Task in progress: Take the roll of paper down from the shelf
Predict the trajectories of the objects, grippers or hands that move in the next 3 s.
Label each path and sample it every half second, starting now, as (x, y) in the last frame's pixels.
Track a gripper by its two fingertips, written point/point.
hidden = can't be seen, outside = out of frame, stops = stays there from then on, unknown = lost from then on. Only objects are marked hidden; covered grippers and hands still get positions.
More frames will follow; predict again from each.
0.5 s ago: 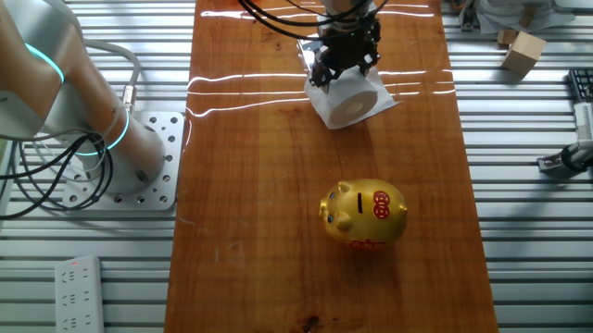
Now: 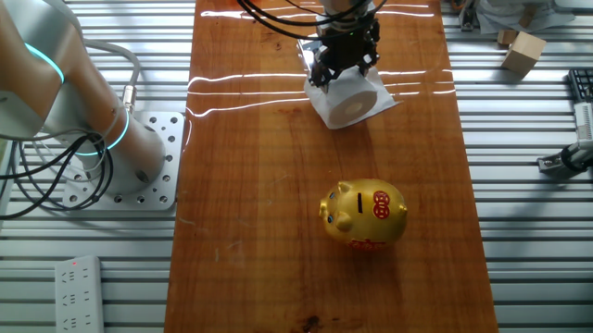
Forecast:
gripper: (325, 89)/(359, 76) (326, 89)/(359, 75) (326, 89)/(359, 75) (323, 89)/(363, 71) (322, 89)/(365, 70) (328, 79)/(372, 62) (328, 63)/(377, 54)

